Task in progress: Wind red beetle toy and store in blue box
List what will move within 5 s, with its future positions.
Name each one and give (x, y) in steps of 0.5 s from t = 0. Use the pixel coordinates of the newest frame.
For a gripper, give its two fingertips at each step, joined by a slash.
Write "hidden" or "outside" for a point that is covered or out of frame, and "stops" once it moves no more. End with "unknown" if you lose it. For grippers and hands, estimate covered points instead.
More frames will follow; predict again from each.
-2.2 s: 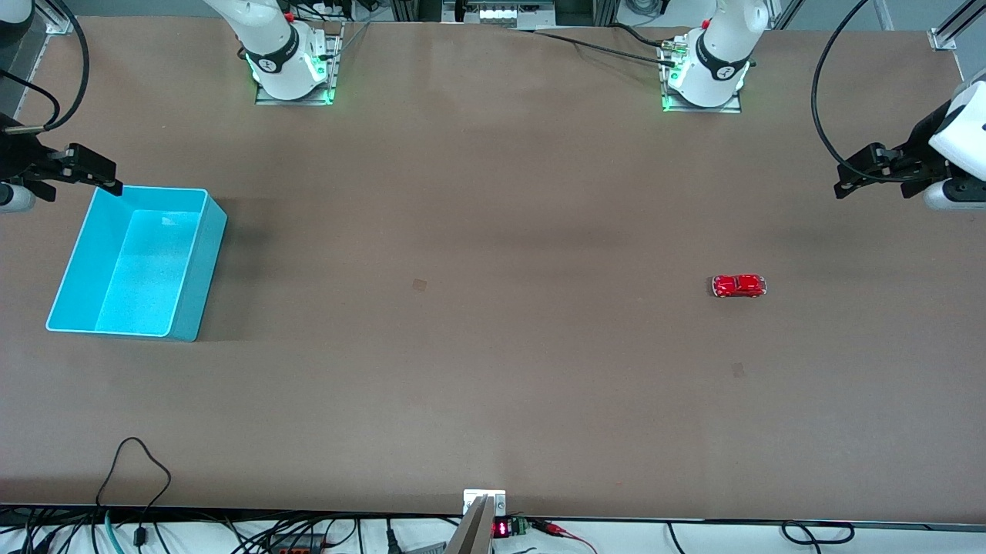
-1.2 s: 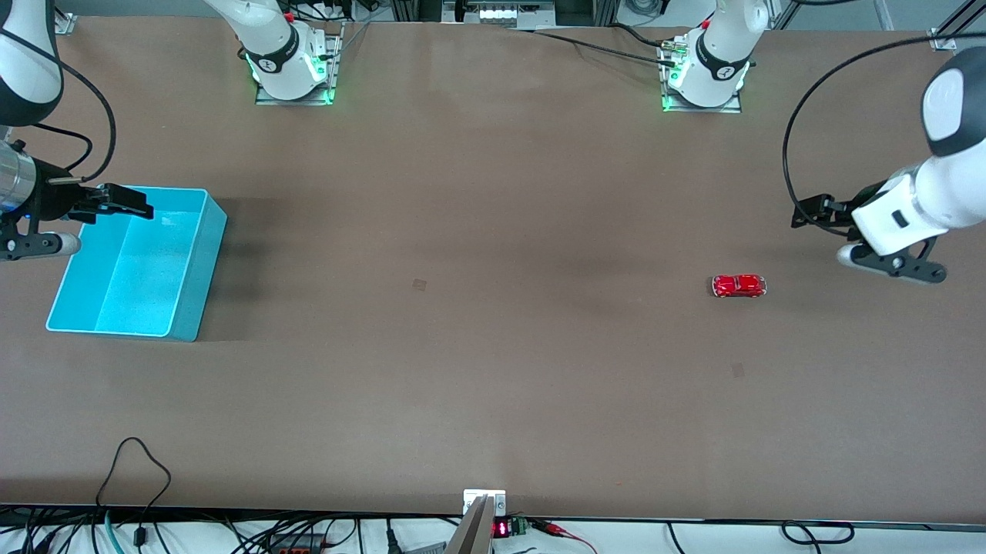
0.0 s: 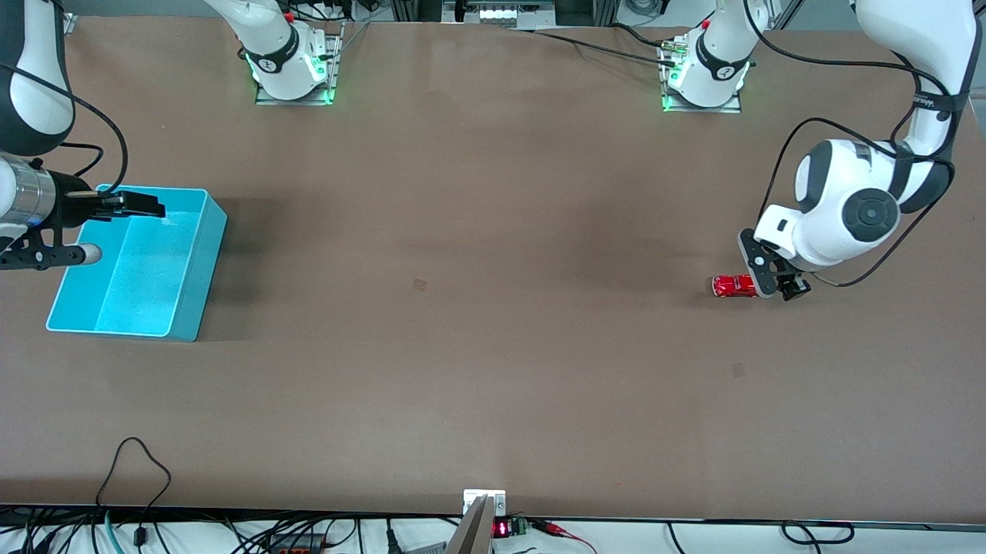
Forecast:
red beetle toy car: (738, 286) (738, 286) (738, 286) (738, 286) (738, 286) (738, 286) (731, 285) (729, 283) (729, 283) (747, 283) (768, 283)
robot's left gripper: (758, 247)/(774, 287) (746, 258)/(756, 297) (740, 259)/(748, 297) (747, 261)/(756, 298) (746, 267)/(751, 295) (746, 276)/(749, 293) (740, 275)/(742, 291) (737, 273)/(739, 289) (737, 272)/(739, 289) (749, 272)/(750, 289) (782, 273)/(783, 290)

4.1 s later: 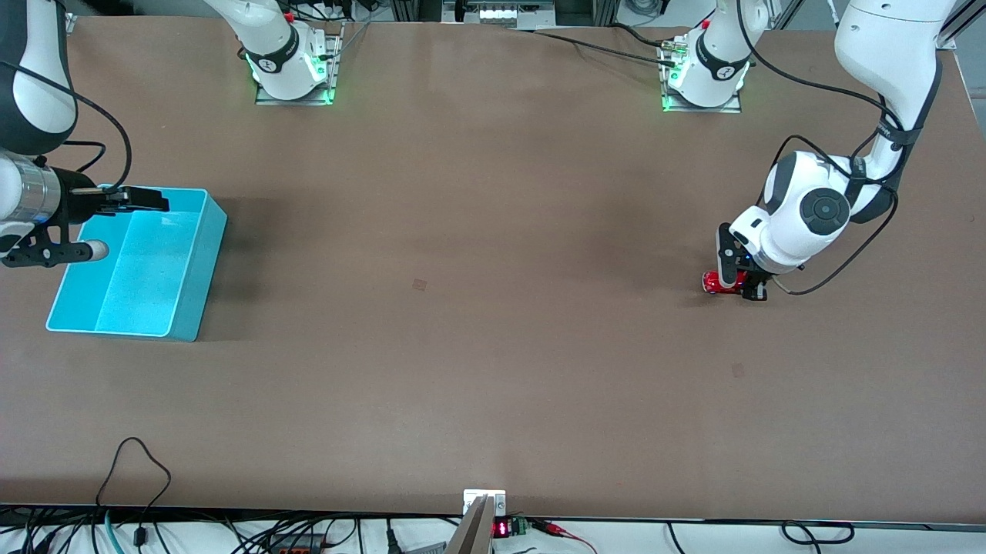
red beetle toy car: (729, 283) (753, 283) (769, 283) (773, 282) (771, 282) (625, 293) (421, 306) (261, 317) (235, 319) stops
robot's left gripper: (737, 272)/(739, 289) (755, 272)/(756, 289) (789, 273)/(791, 290) (813, 271)/(817, 288) (831, 258)/(838, 300) (809, 259)/(824, 304) (779, 267)/(809, 309) (767, 296)/(818, 316) (817, 289)/(873, 294) (833, 258)/(890, 255) (847, 244)/(905, 239)
robot's right gripper: (116, 210)/(165, 205) (116, 210)/(165, 205) (117, 210)/(166, 205) (117, 210)/(166, 205) (117, 210)/(166, 205) (117, 210)/(165, 205) (117, 210)/(165, 205) (116, 210)/(165, 205) (116, 210)/(164, 205) (141, 224)/(189, 213) (174, 257)/(216, 234)

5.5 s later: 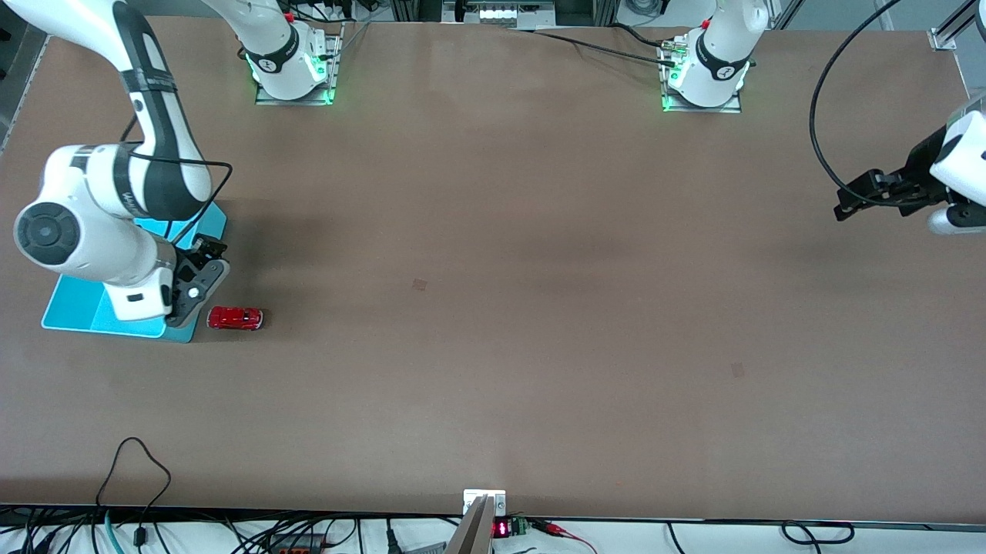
red beetle toy car: (236, 319) (236, 319) (236, 319) (236, 317) (232, 310) (189, 279) (143, 254) (147, 246) (160, 246) stops
robot's right gripper: (191, 299)/(221, 262) (212, 325)/(224, 284) (227, 329)/(236, 291) (231, 323)/(237, 298) (234, 321)/(243, 303) (176, 275)/(197, 264) (120, 248)/(141, 249) (138, 245)/(157, 249) (146, 242)/(167, 246) (106, 240)/(149, 247) (43, 211)/(98, 213)

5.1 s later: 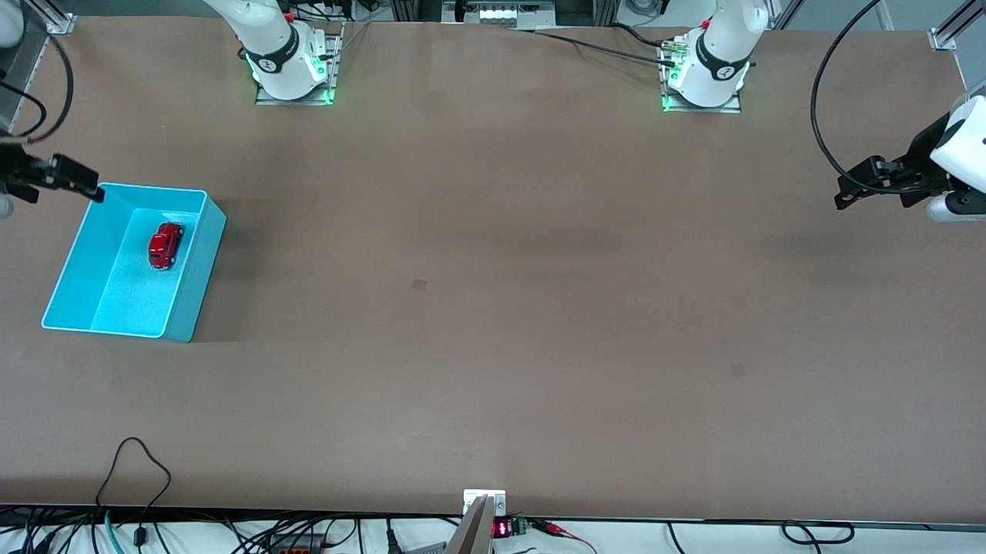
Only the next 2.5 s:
robot's right gripper: (40, 199)/(99, 199) (28, 170)/(94, 167) (59, 184)/(121, 179) (76, 197)/(134, 192) (78, 205)/(137, 199) (84, 211)/(143, 204)

